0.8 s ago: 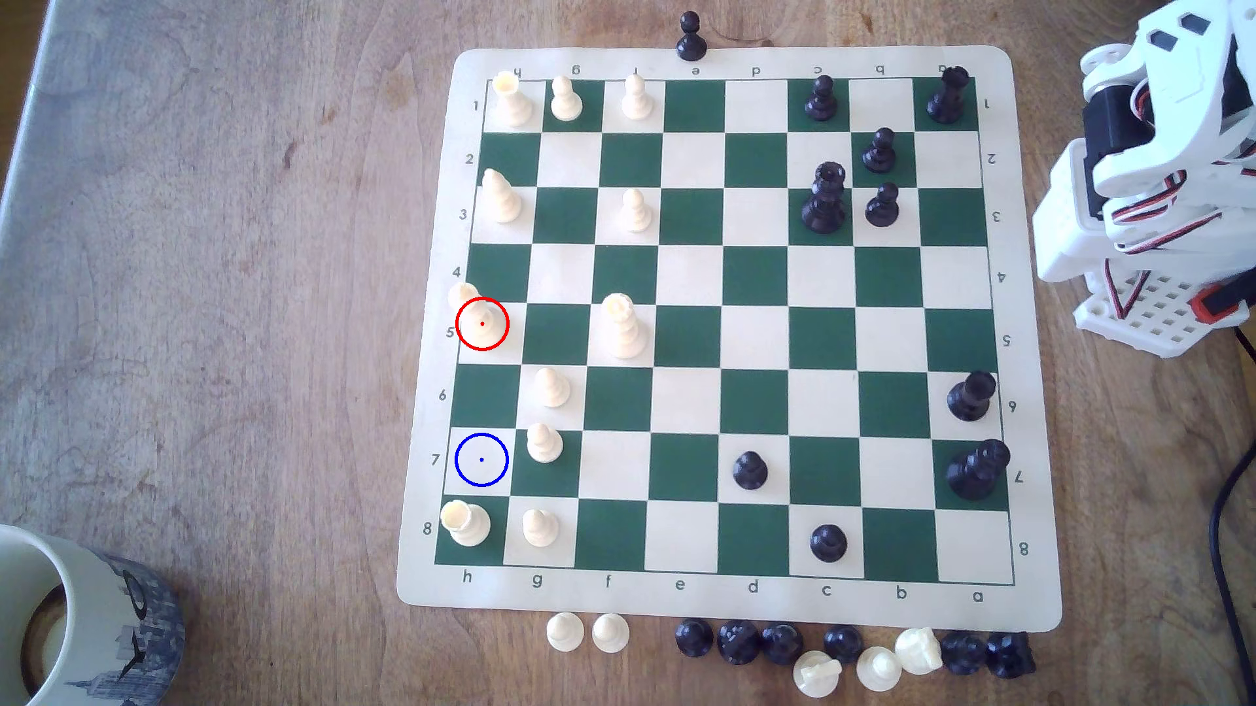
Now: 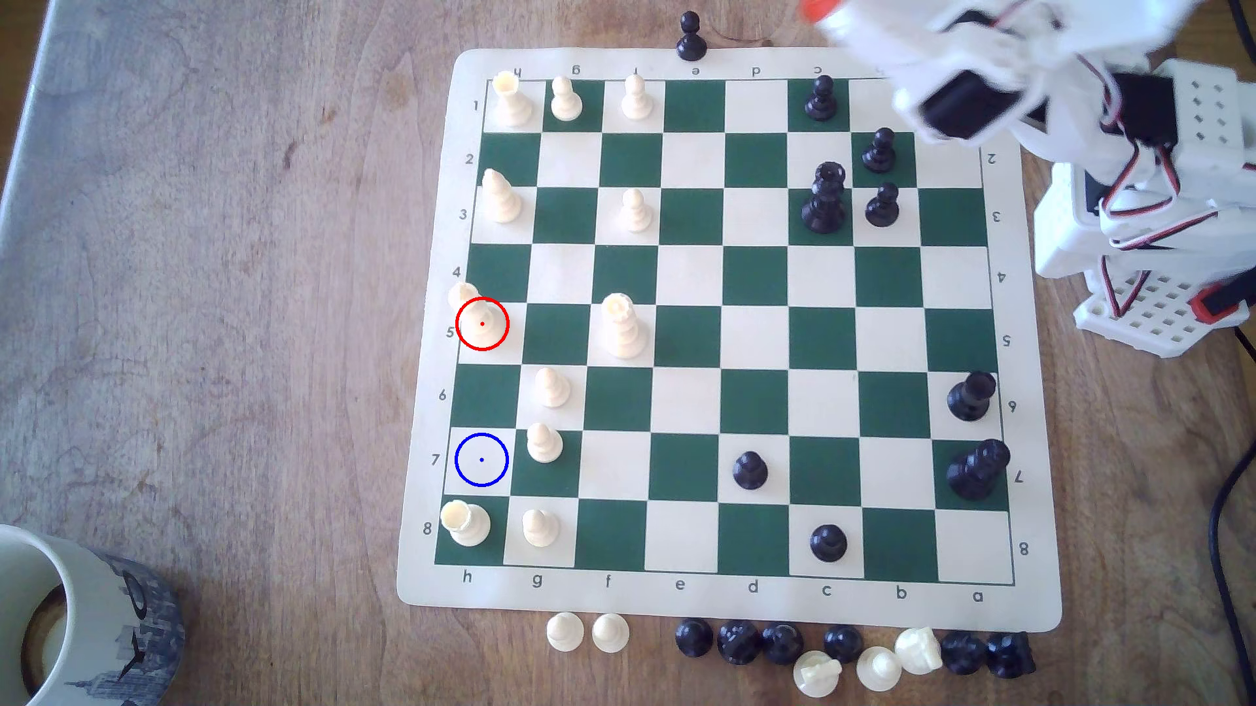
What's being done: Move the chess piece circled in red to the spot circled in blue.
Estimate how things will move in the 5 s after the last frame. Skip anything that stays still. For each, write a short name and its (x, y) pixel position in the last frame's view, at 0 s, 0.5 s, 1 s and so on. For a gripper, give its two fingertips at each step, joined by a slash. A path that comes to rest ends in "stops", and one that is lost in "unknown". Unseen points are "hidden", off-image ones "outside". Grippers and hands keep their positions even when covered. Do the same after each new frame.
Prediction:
gripper: outside (669, 97)/(669, 96) (596, 192)/(596, 191) (498, 246)/(498, 222) (451, 245)/(455, 211) (446, 268)/(451, 232) (437, 286)/(441, 251) (445, 304)/(448, 272) (455, 310)/(458, 282) stops

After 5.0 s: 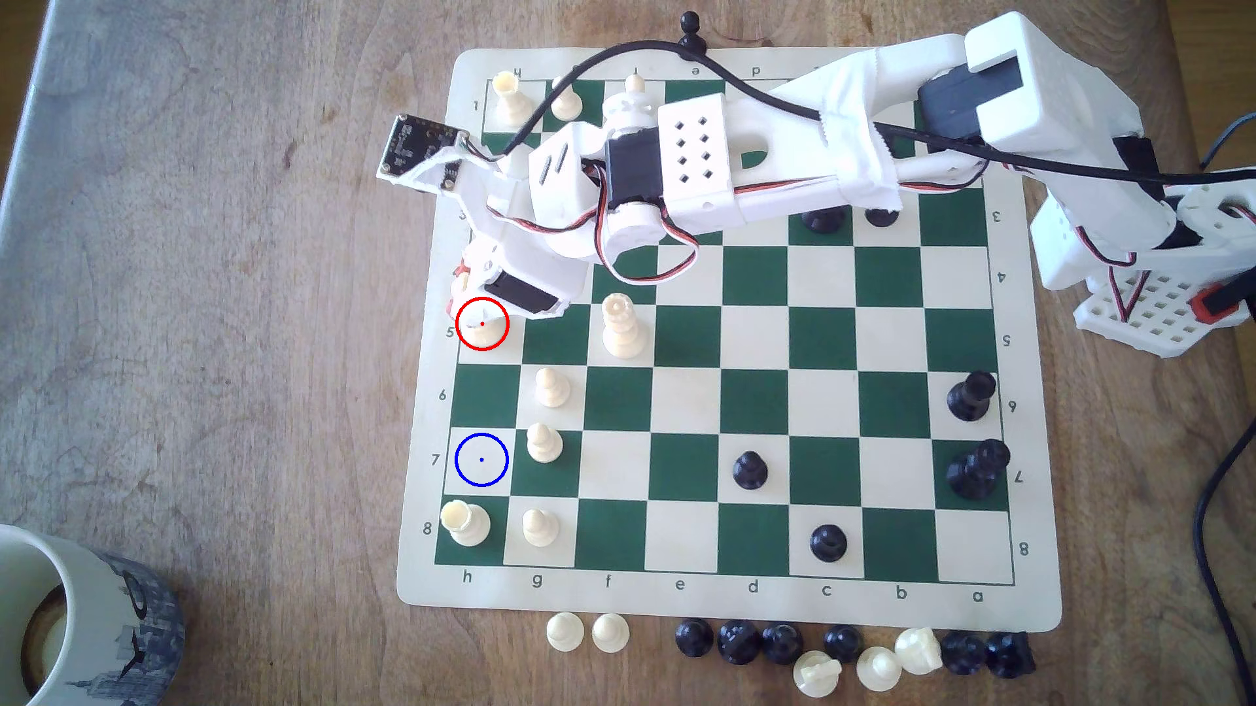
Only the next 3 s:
white chess piece: (477, 312) (477, 312) (443, 367) (438, 439) (467, 447) stops
gripper: (451, 309)/(452, 290) (450, 314)/(452, 302) (424, 364)/(423, 350) (419, 450)/(417, 436) (438, 462)/(436, 449) (447, 453)/(446, 440) (451, 448)/(446, 411)

